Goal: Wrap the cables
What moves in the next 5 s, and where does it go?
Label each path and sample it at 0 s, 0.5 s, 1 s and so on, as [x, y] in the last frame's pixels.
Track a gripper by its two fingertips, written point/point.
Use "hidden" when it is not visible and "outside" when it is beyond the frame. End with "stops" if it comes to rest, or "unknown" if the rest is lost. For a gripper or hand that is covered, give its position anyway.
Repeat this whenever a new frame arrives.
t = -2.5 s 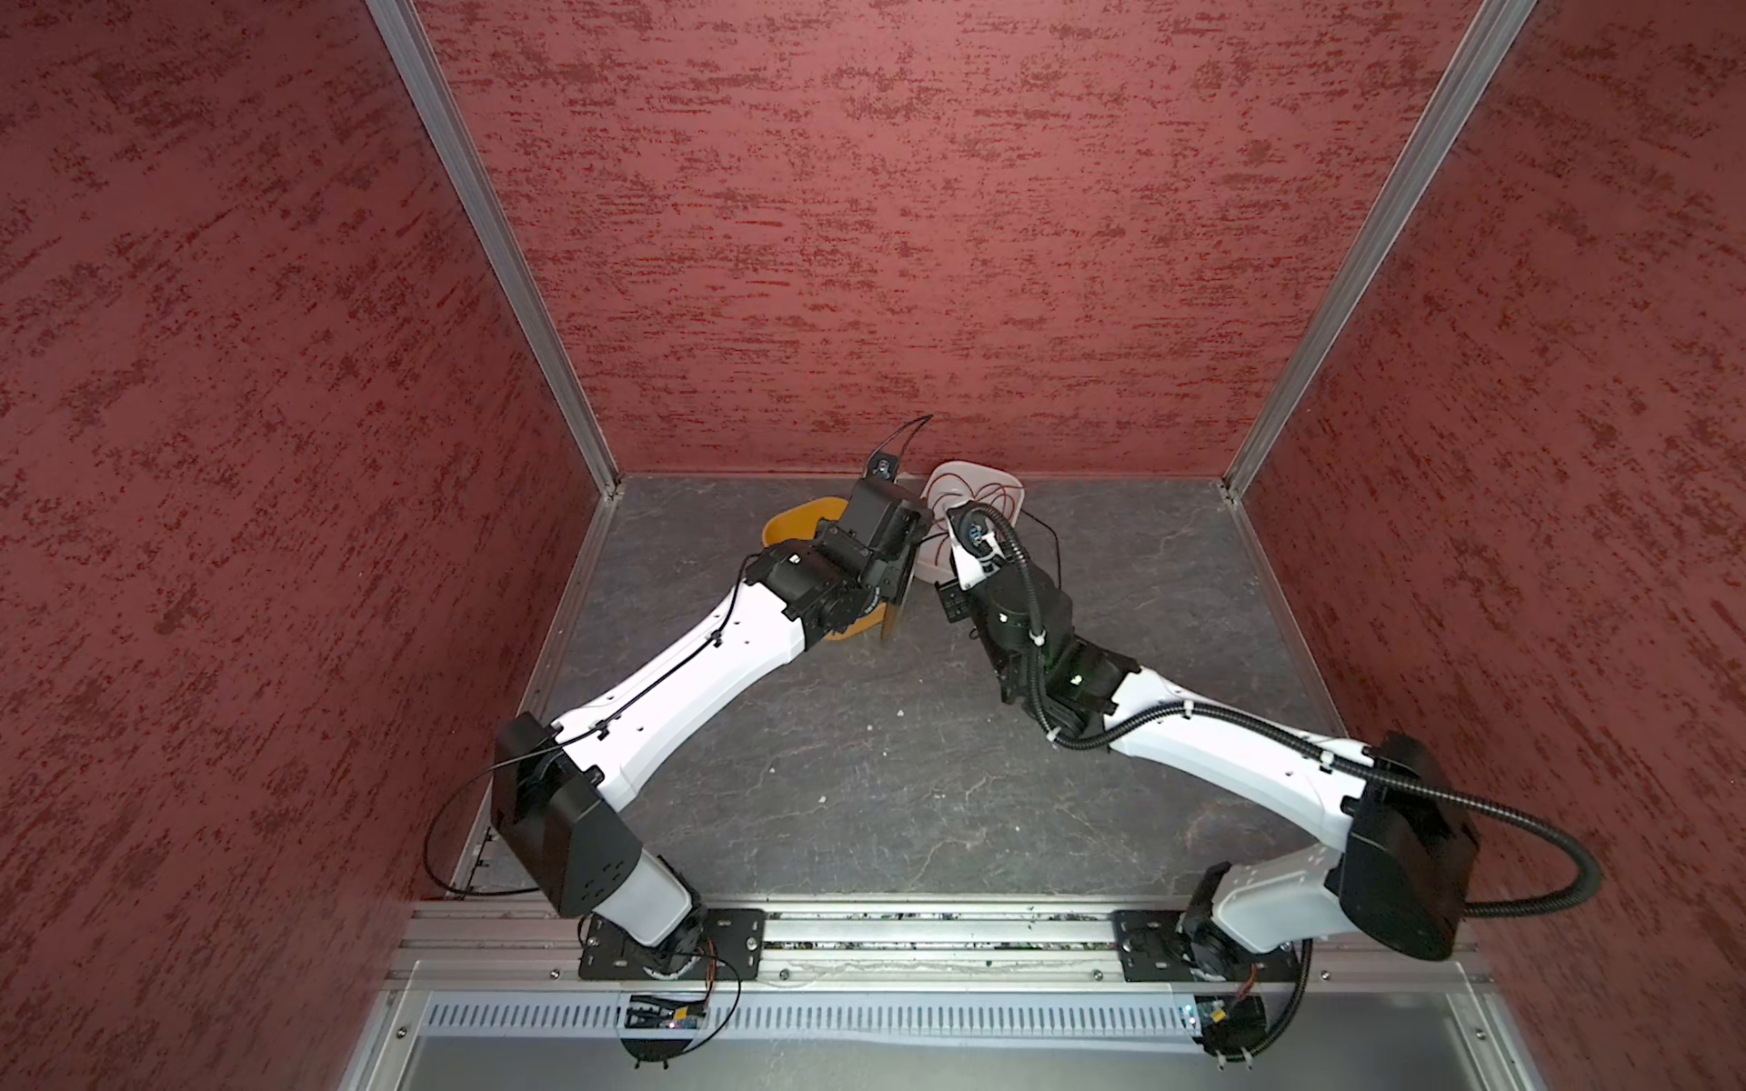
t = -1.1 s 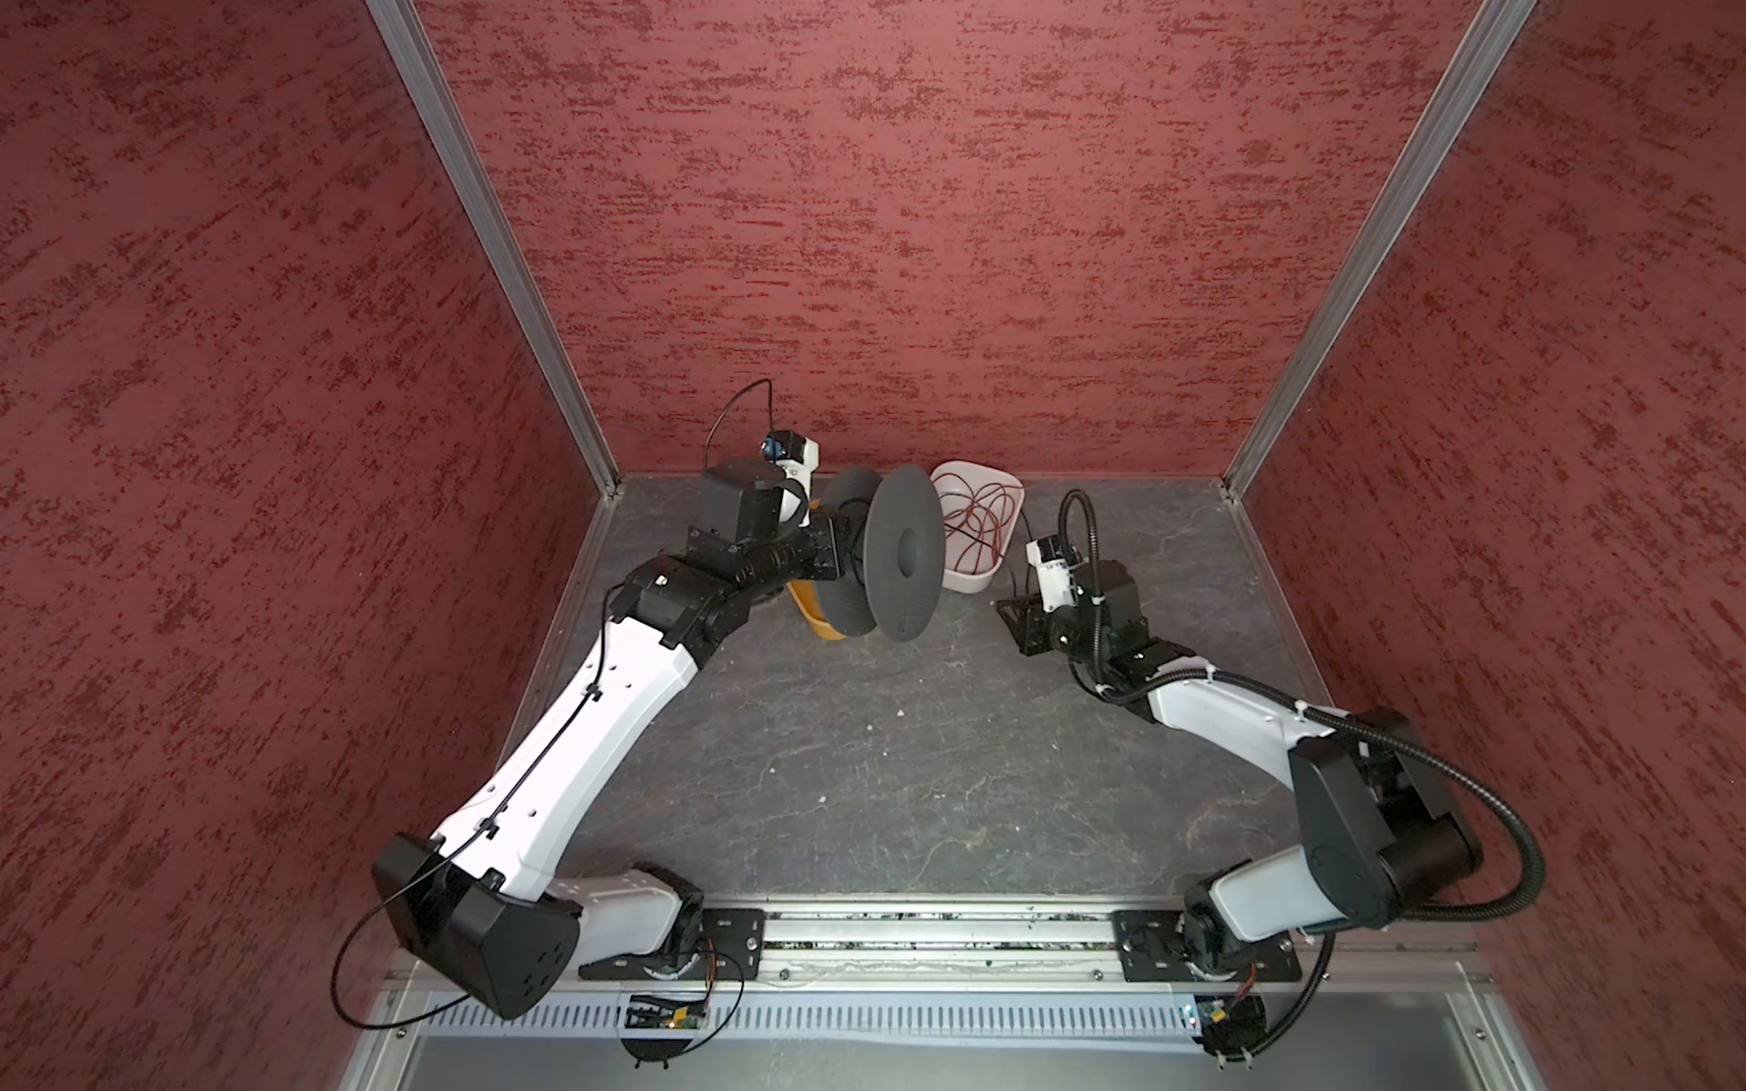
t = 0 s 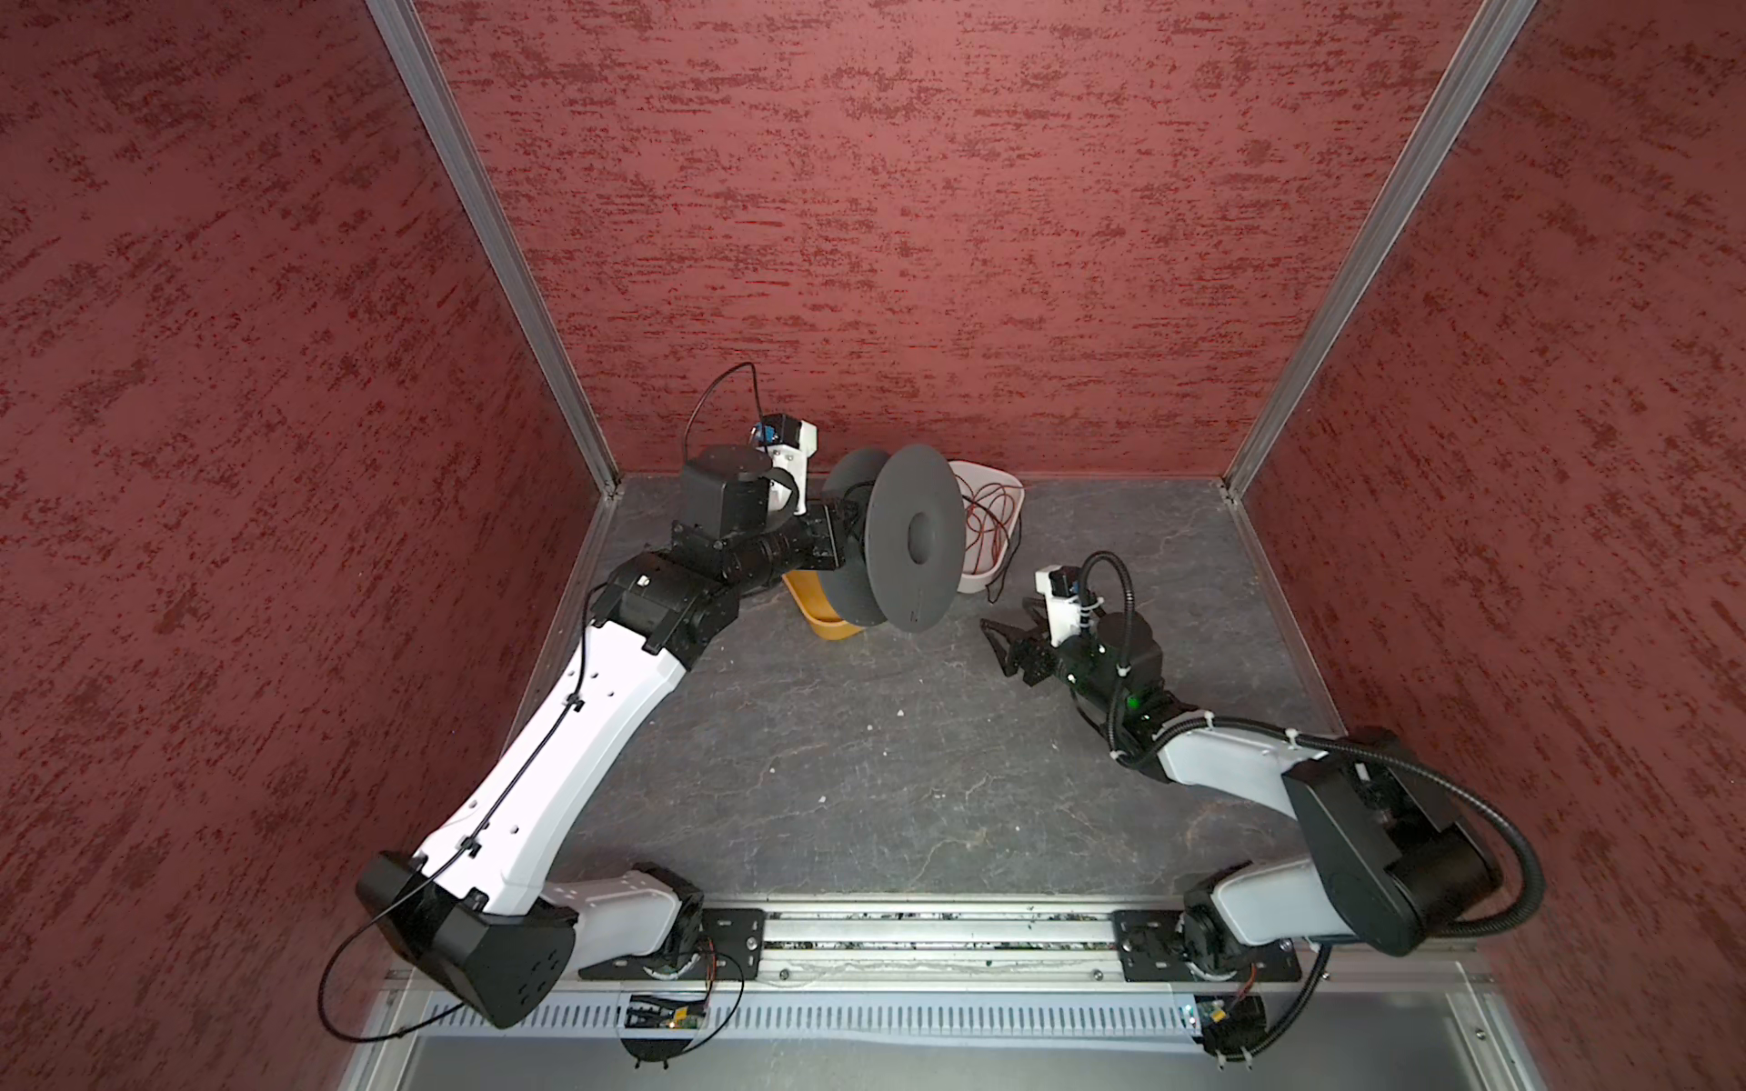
dark grey spool: [892, 537] [892, 537] [887, 532] [871, 534] [855, 536] [847, 540] [870, 553] [893, 562] [913, 567] [917, 557] [902, 532]
thin black cable: [944, 537] [941, 537] [930, 537] [916, 556] [901, 574] [893, 584] [909, 560] [929, 559] [948, 568] stops
robot's left gripper: [855, 511]/[857, 511] [854, 510]/[857, 510] [846, 507]/[849, 506] [810, 493]/[813, 493] [796, 489]/[799, 489] [818, 508]/[821, 508] [850, 522]/[853, 523] [883, 536]/[886, 537] [899, 544]/[902, 545] [894, 531]/[897, 532] [858, 498]/[861, 498]
robot's right gripper: [982, 622]/[1021, 603] [972, 590]/[991, 581] [983, 579]/[985, 578] [964, 628]/[965, 627] [909, 673]/[910, 672] [876, 675]/[877, 673] [904, 603]/[905, 601] [956, 540]/[959, 538] [983, 519]/[991, 516] [1005, 534]/[1013, 531] [989, 606]/[1004, 598]

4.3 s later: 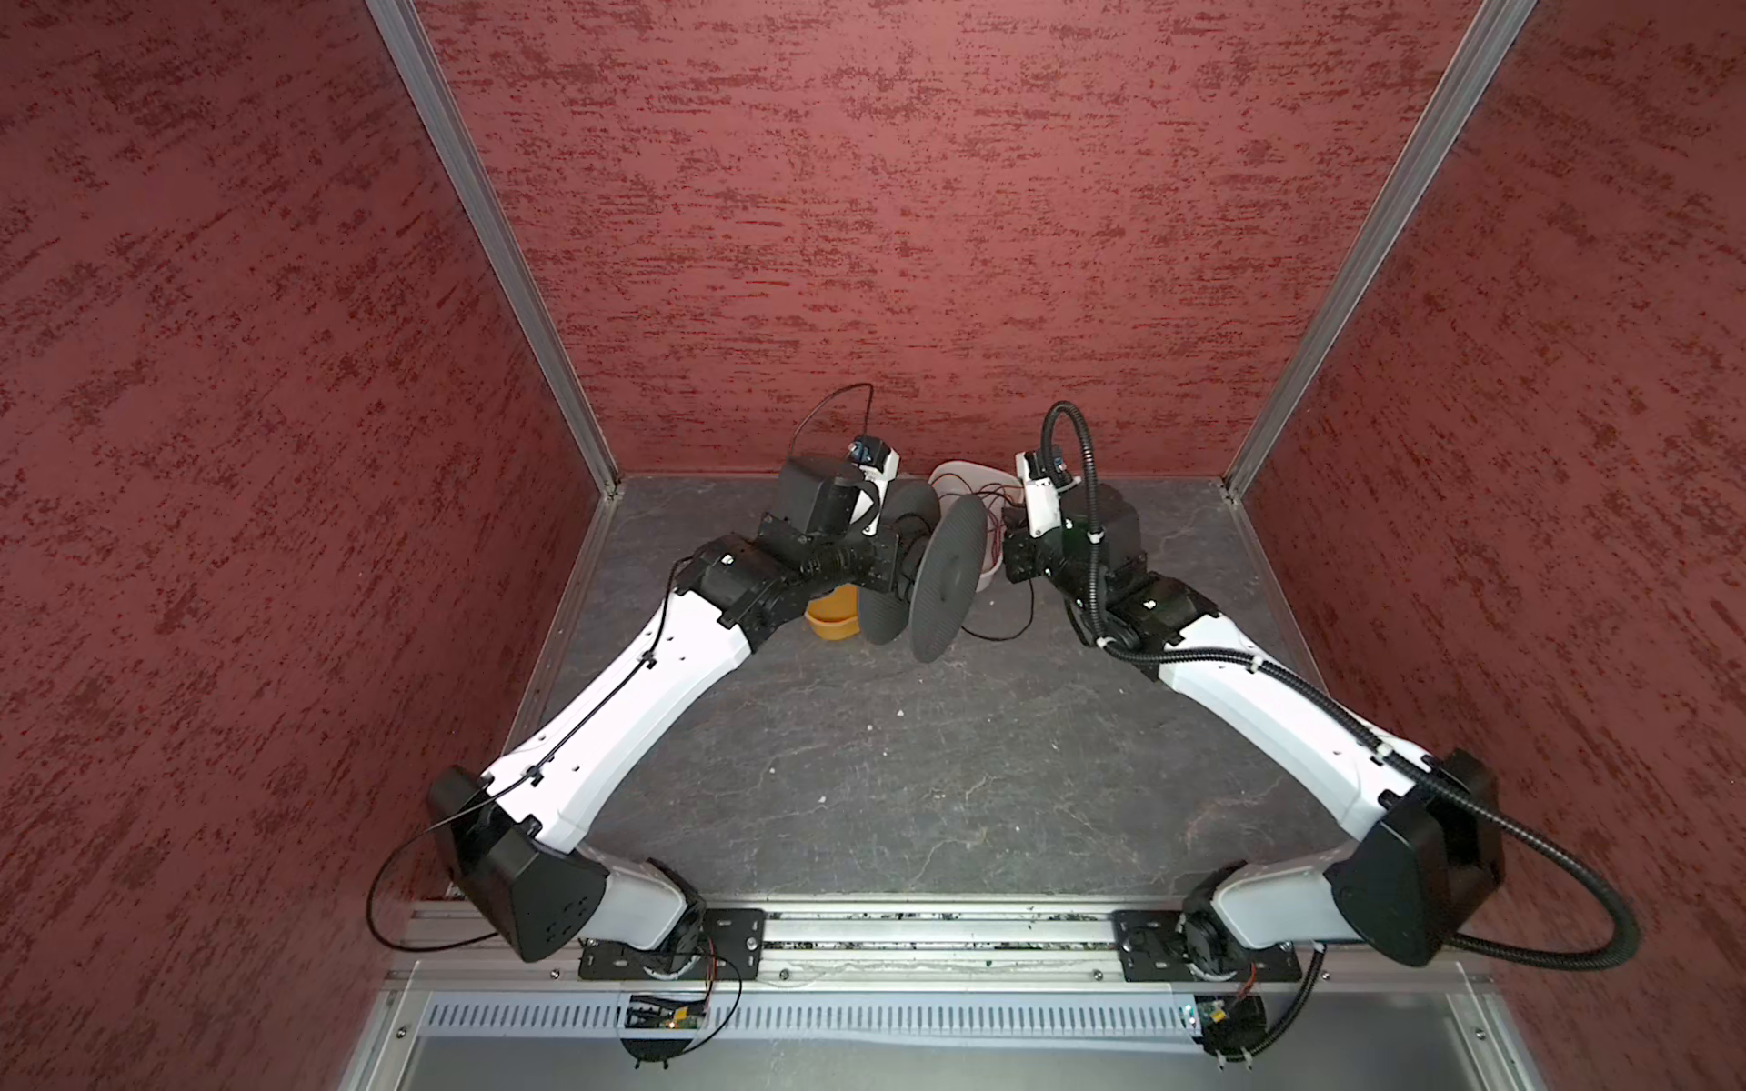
dark grey spool: [925, 570] [904, 538] [907, 532] [915, 532] [921, 533] [922, 532] [908, 521] [876, 507] [861, 531] [876, 546] [897, 564]
thin black cable: [960, 573] [960, 573] [957, 568] [952, 563] [945, 563] [933, 569] [919, 565] [898, 581] [874, 596] [887, 570] [908, 565]
robot's left gripper: [897, 536]/[900, 537] [863, 508]/[866, 509] [863, 499]/[866, 499] [875, 501]/[878, 501] [880, 503]/[883, 503] [882, 503]/[884, 504] [870, 496]/[872, 496] [840, 486]/[843, 485] [834, 507]/[837, 507] [856, 518]/[859, 518] [879, 537]/[882, 538]
robot's right gripper: [1006, 513]/[1015, 510] [996, 577]/[1005, 573] [984, 610]/[1016, 593] [985, 623]/[1028, 600] [986, 615]/[1027, 595] [969, 578]/[1002, 561] [973, 591]/[974, 590] [941, 638]/[942, 637] [910, 633]/[911, 631] [925, 560]/[927, 559] [936, 534]/[939, 532]

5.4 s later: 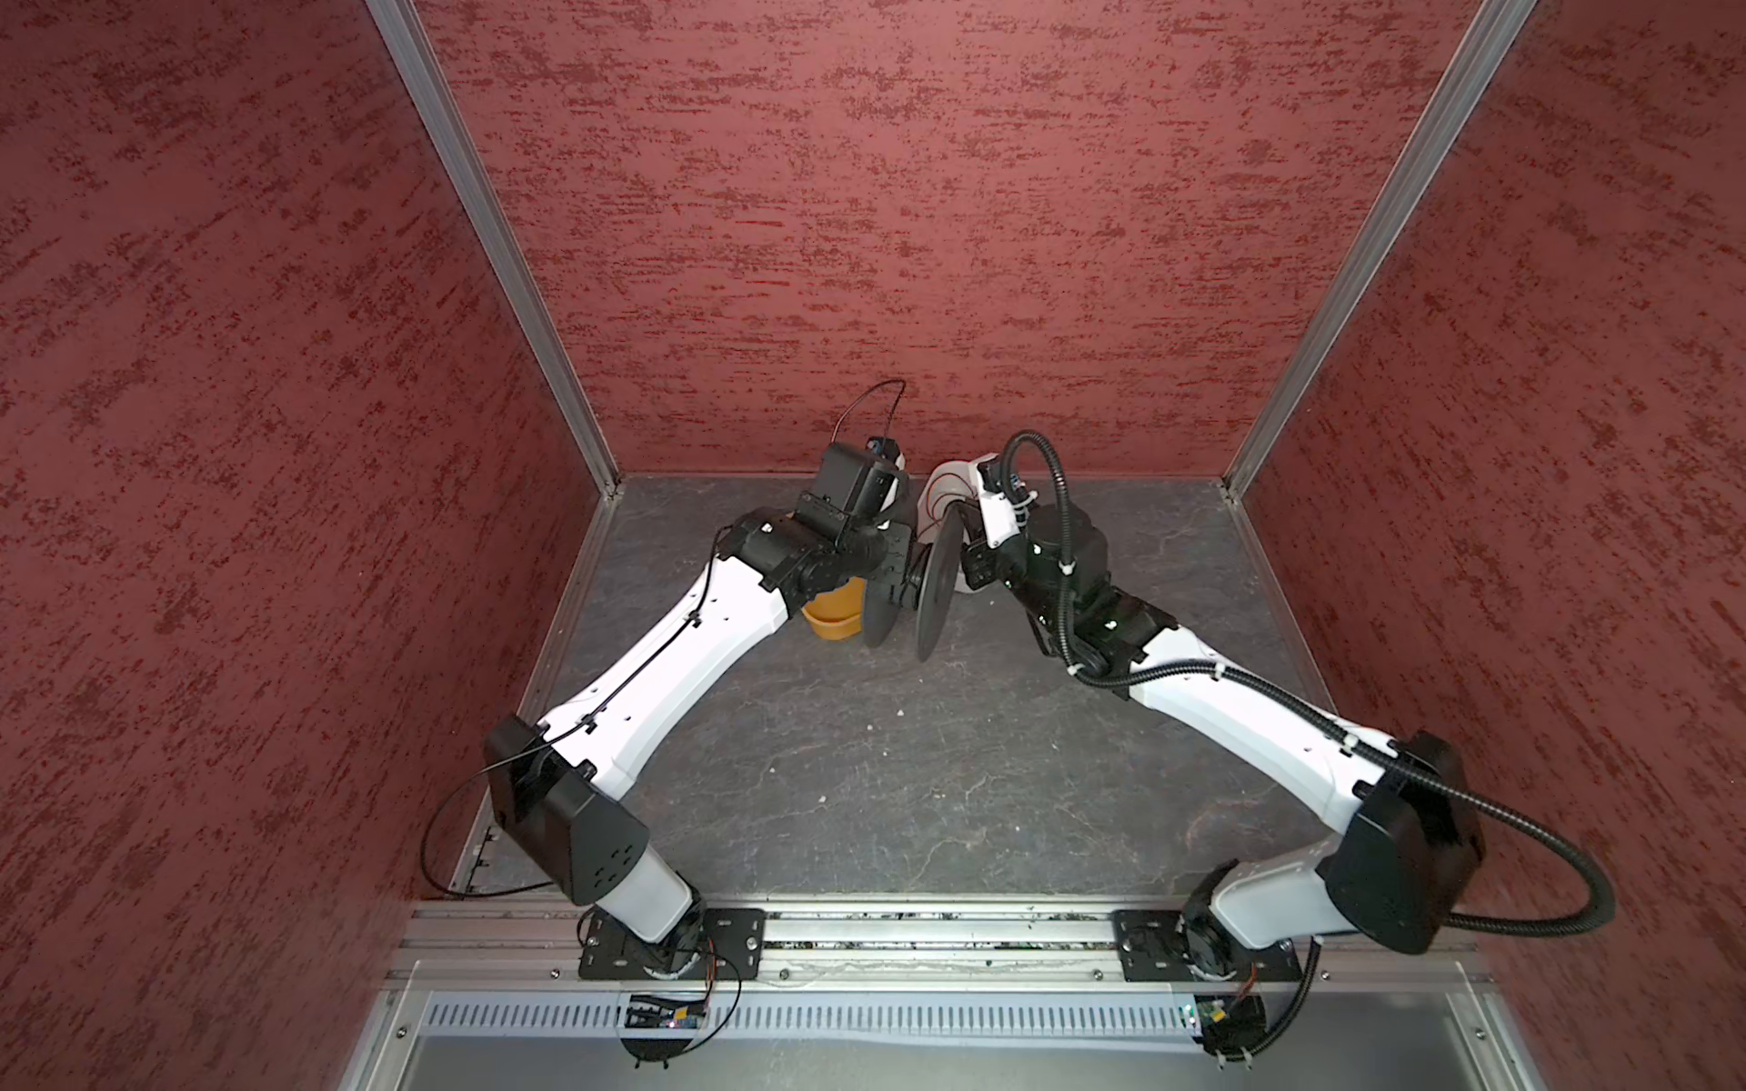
dark grey spool: [914, 576] [925, 578] [927, 559] [925, 570] [924, 572] [925, 577] [925, 578] [925, 578] [928, 568] [934, 551] [951, 546]
robot's right gripper: [963, 507]/[969, 504] [986, 542]/[995, 538] [987, 607]/[1006, 597] [1013, 602]/[1050, 589] [1065, 591]/[1106, 590] [1041, 580]/[1070, 576] [1029, 593]/[1041, 590] [1031, 590]/[1049, 586] [1042, 589]/[1043, 589] [999, 627]/[1000, 627] [959, 627]/[959, 626]

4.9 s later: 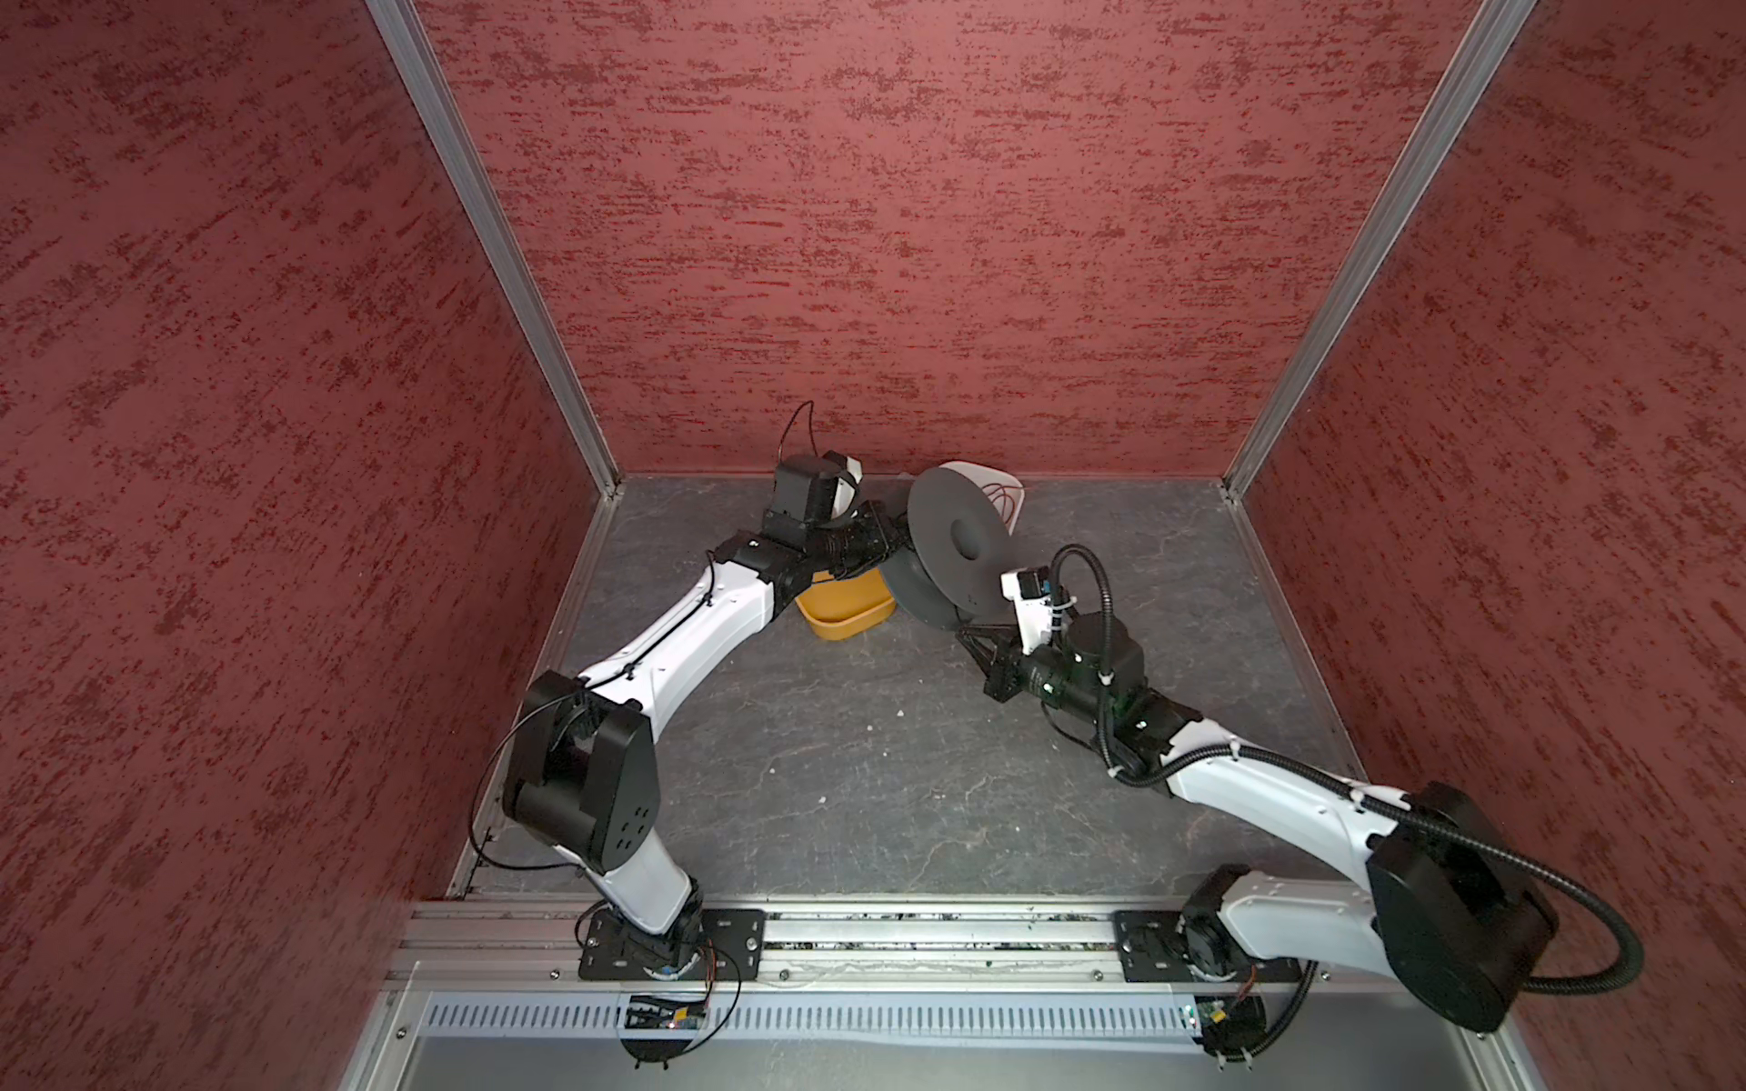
dark grey spool: [949, 545] [960, 548] [971, 551] [982, 554] [979, 556] [966, 543] [960, 545] [963, 554] [979, 554] stops
robot's left gripper: [908, 534]/[910, 532] [937, 541]/[939, 540] [953, 553]/[955, 551] [952, 548]/[953, 547] [940, 548]/[941, 546] [922, 537]/[923, 535] [916, 537]/[917, 536] [921, 543]/[922, 542] [933, 548]/[935, 547] [945, 546]/[945, 545] [949, 549]/[950, 547]
robot's right gripper: [959, 631]/[960, 631] [955, 611]/[956, 610] [968, 600]/[970, 600] [966, 603]/[986, 600] [979, 631]/[1007, 626] [988, 657]/[1021, 651] [1024, 650]/[1056, 649] [1056, 612]/[1075, 615] [1043, 595]/[1043, 601] [1038, 582]/[1033, 588] [1032, 576]/[1032, 576]

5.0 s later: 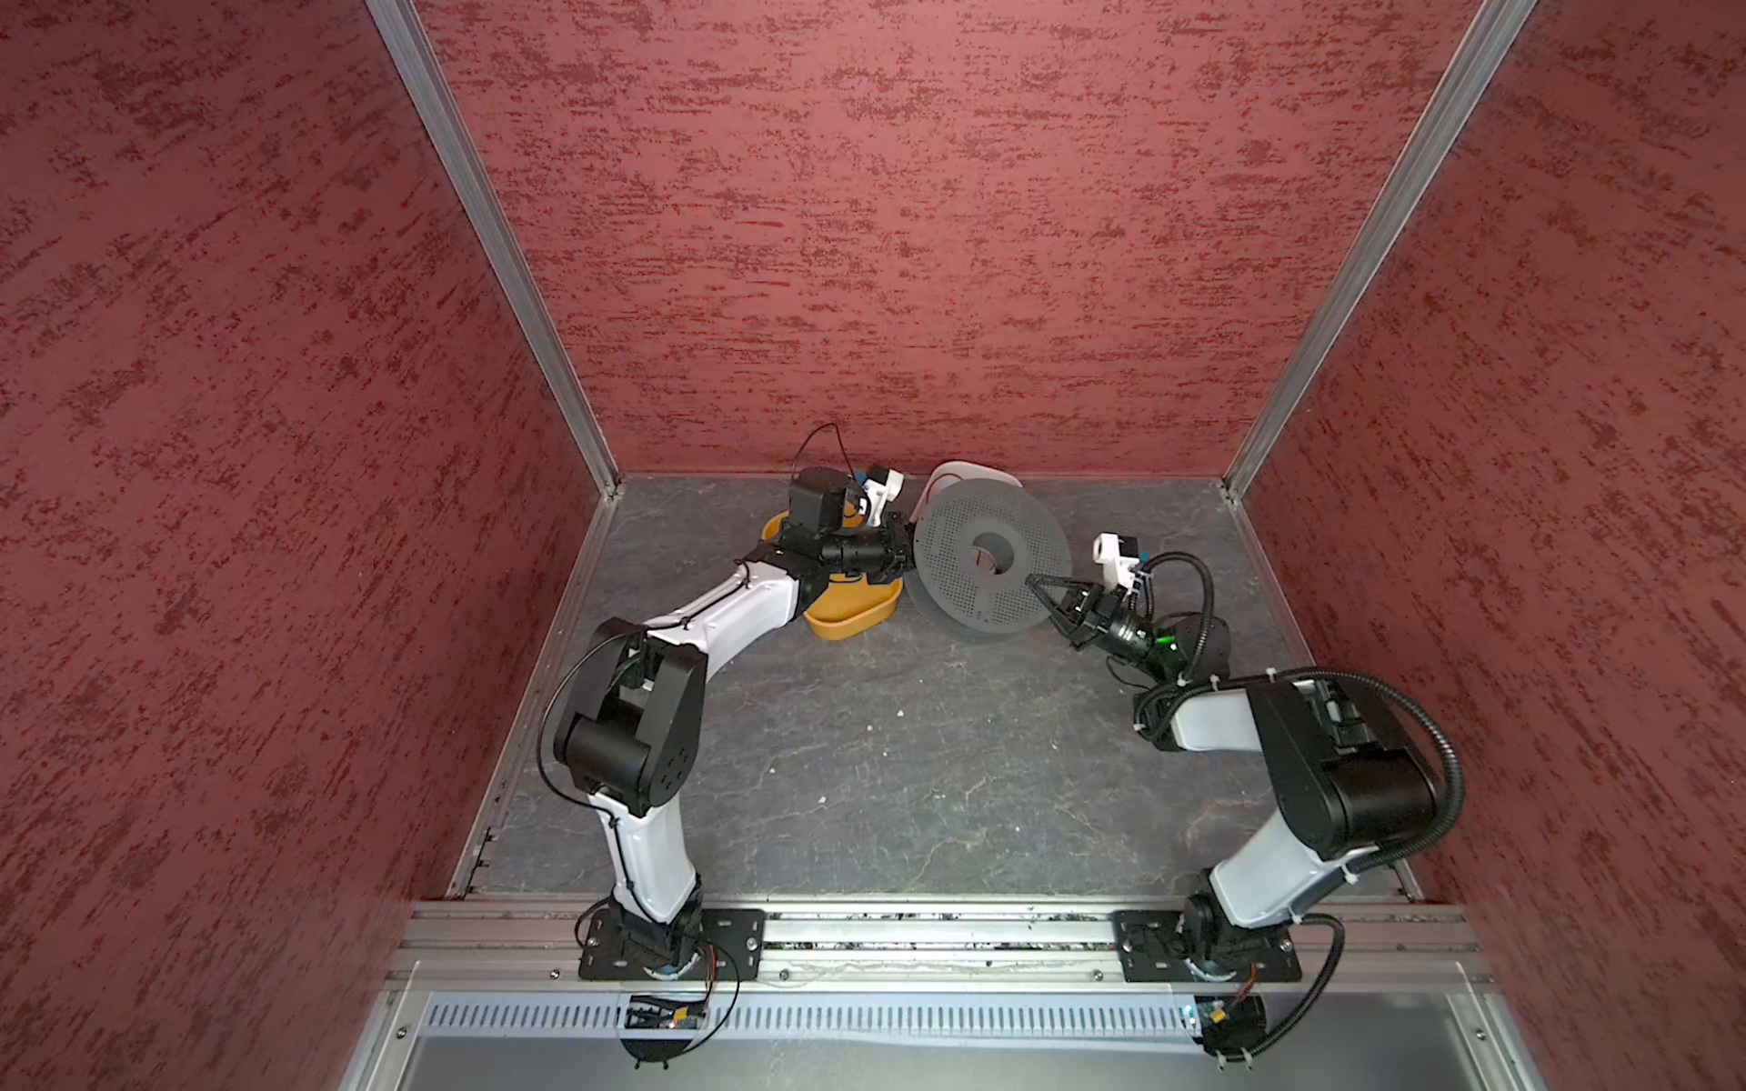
dark grey spool: [988, 559] [988, 561] [1006, 571] [1028, 579] [1038, 609] [1033, 637] [1032, 655] stops
thin black cable: [982, 562] [982, 563] [994, 568] [1011, 576] [1016, 607] [1007, 637] [999, 654] stops
robot's left gripper: [949, 549]/[950, 547] [939, 558]/[946, 552] [925, 573]/[945, 558] [920, 584]/[943, 568] [913, 592]/[938, 576] [916, 595]/[941, 580] [918, 599]/[942, 584] [918, 604]/[942, 590] [914, 607]/[940, 593] [909, 619]/[937, 608] [917, 614]/[940, 611]
robot's right gripper: [1032, 576]/[1032, 576] [1033, 571]/[1032, 572] [1049, 581]/[1049, 581] [1073, 585]/[1073, 586] [1080, 617]/[1079, 618] [1072, 639]/[1072, 640] [1070, 659]/[1069, 660] [1078, 665]/[1075, 682] [1098, 658]/[1107, 686] [1125, 626]/[1155, 650] [1028, 578]/[1064, 589]

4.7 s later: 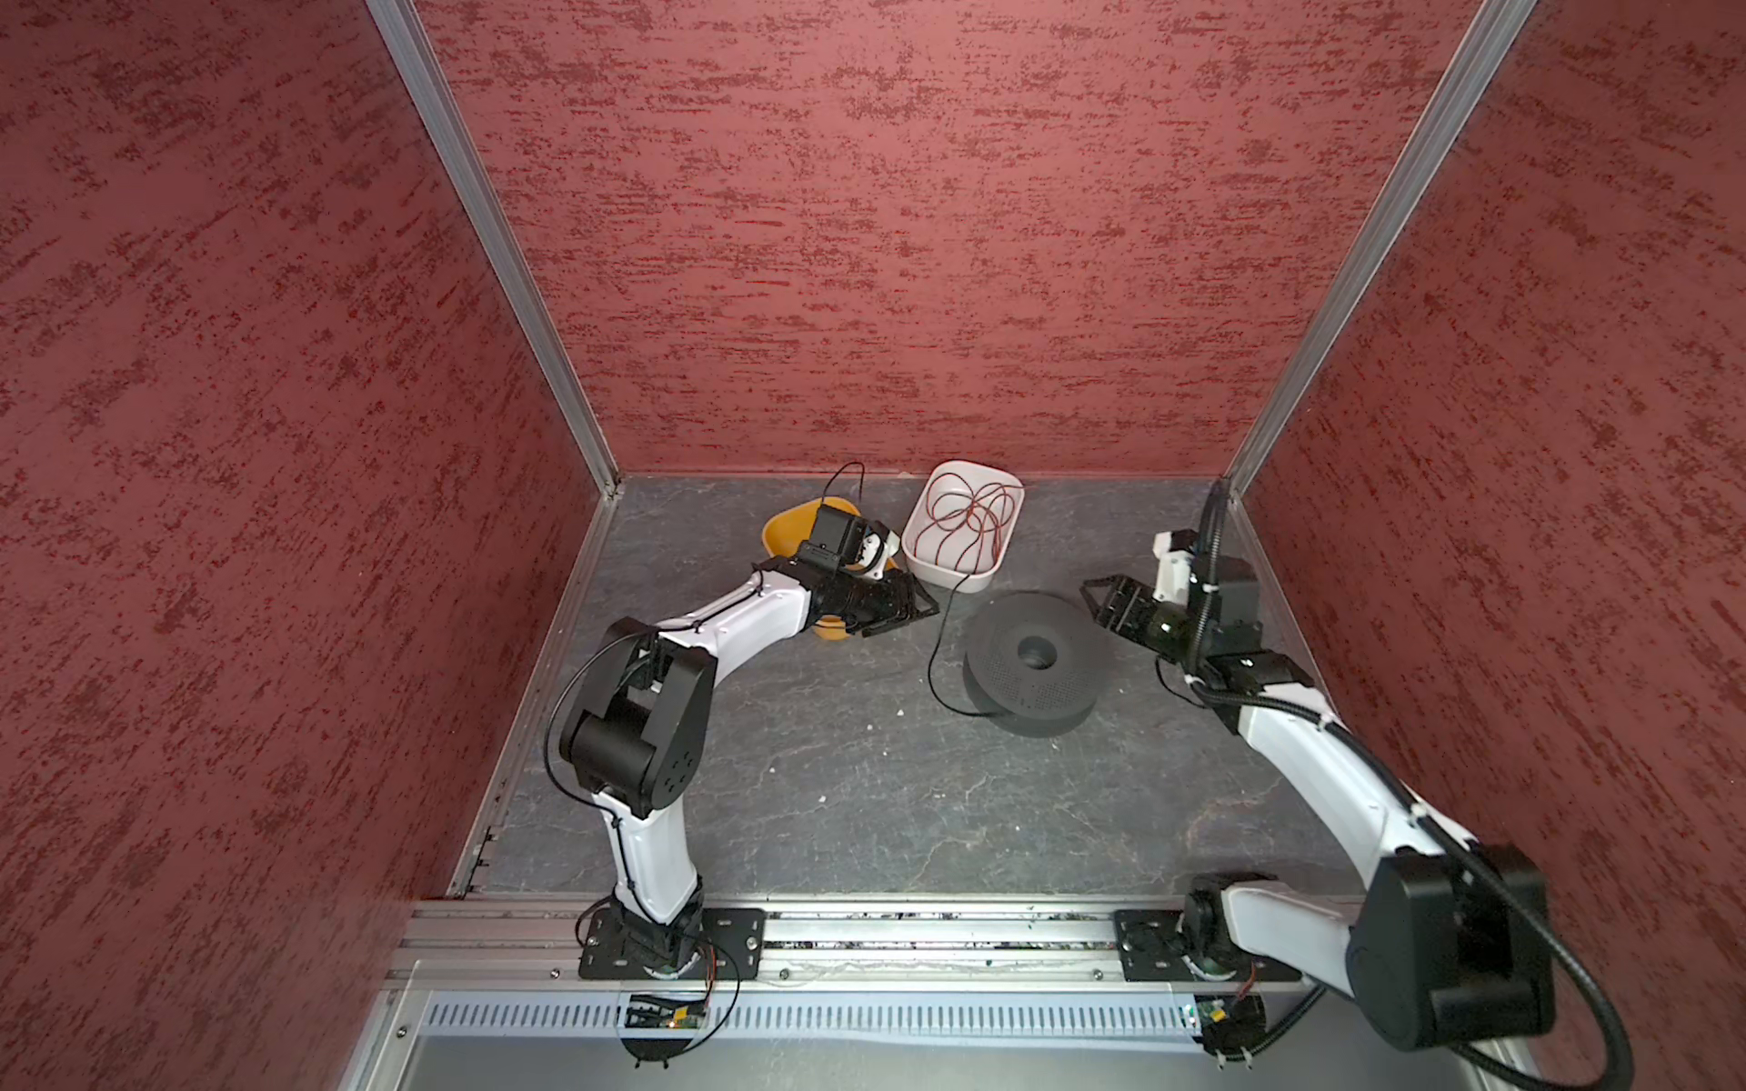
thin black cable: [999, 660] [999, 660] [999, 660] [1001, 657] [1003, 653] [1004, 652] [1004, 652] [1011, 648] [1030, 651] [1038, 658] [1037, 664]
robot's left gripper: [910, 619]/[937, 610] [933, 611]/[954, 611] [944, 599]/[949, 600] [952, 602]/[953, 602] [977, 589]/[978, 590] [980, 590]/[981, 591] [981, 590]/[981, 590] [959, 582]/[982, 596] [949, 609]/[972, 619] [973, 630]/[996, 637] [982, 653]/[999, 657]
robot's right gripper: [1082, 588]/[1118, 603] [1027, 578]/[1063, 590] [1021, 577]/[1054, 590] [1002, 576]/[1030, 589] [983, 564]/[1008, 578] [982, 558]/[994, 565] [983, 563]/[984, 564] [1000, 546]/[1001, 546] [1099, 591]/[1100, 592] [1128, 662]/[1129, 663] [1092, 700]/[1093, 701]

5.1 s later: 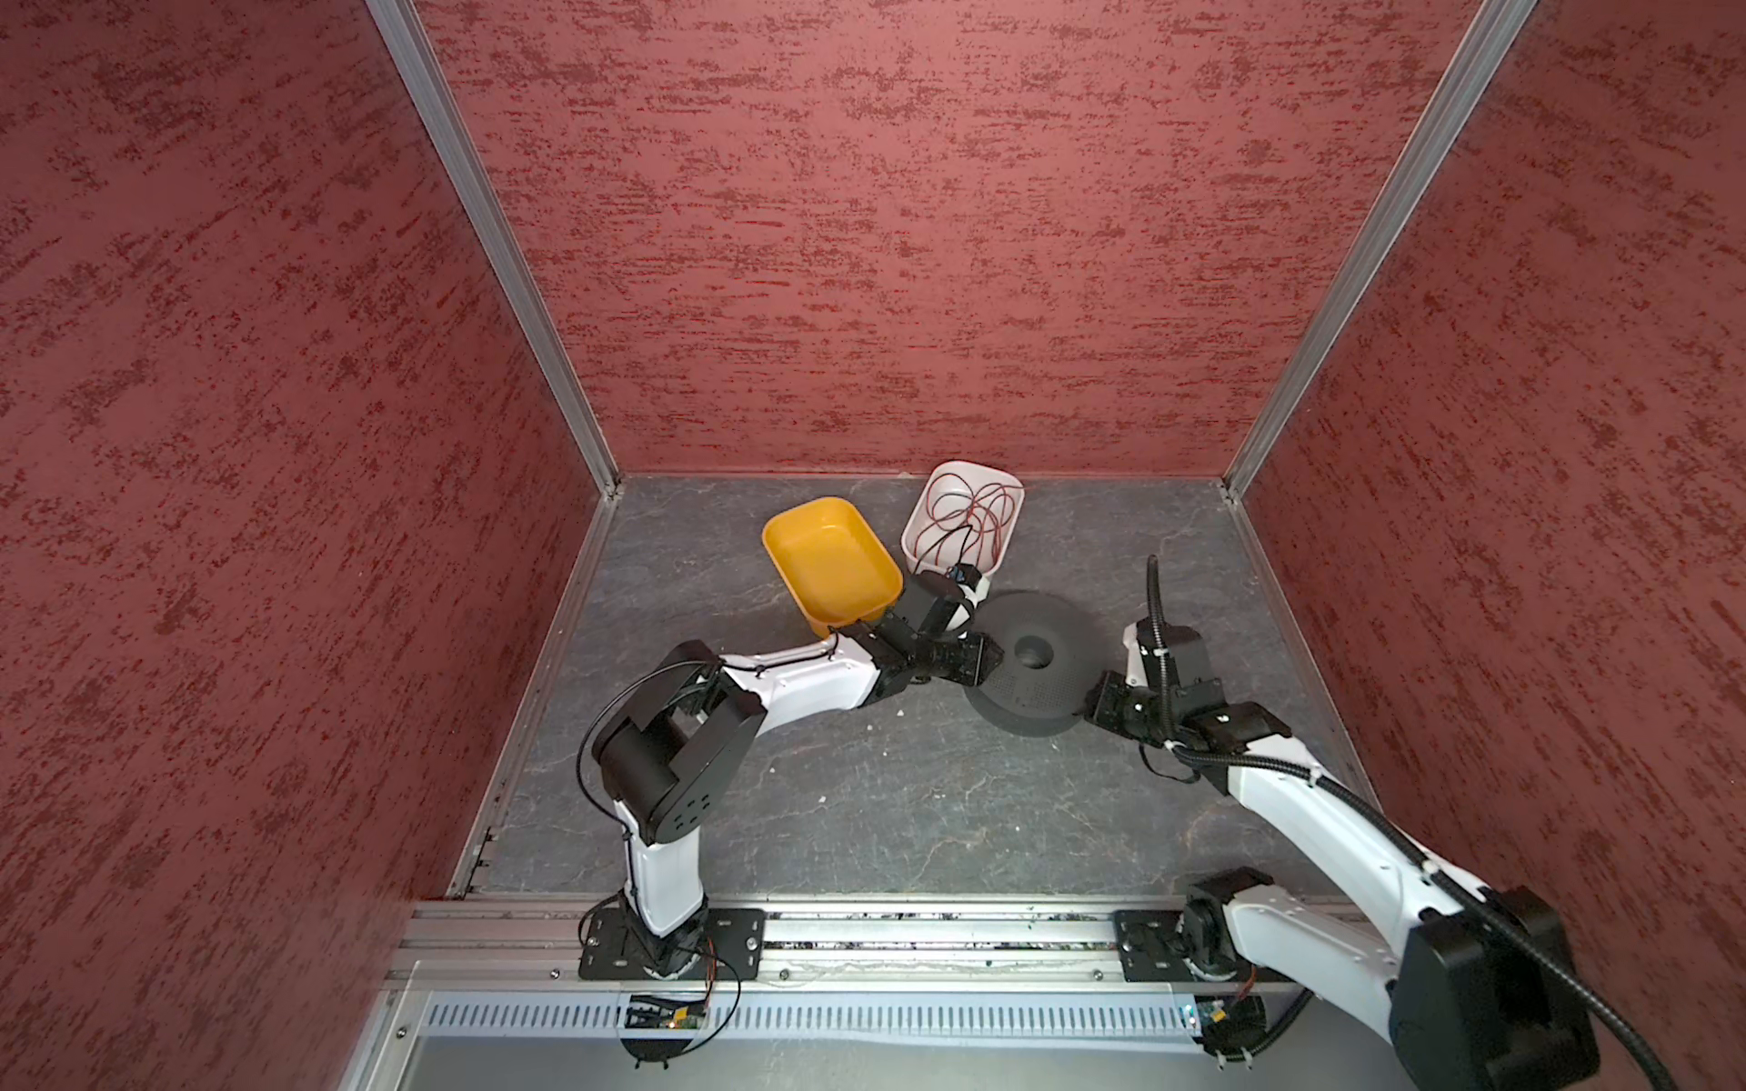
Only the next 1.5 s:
robot's left gripper: [986, 654]/[1003, 658] [1029, 702]/[1047, 717] [1046, 703]/[1061, 719] [1051, 712]/[1062, 727]

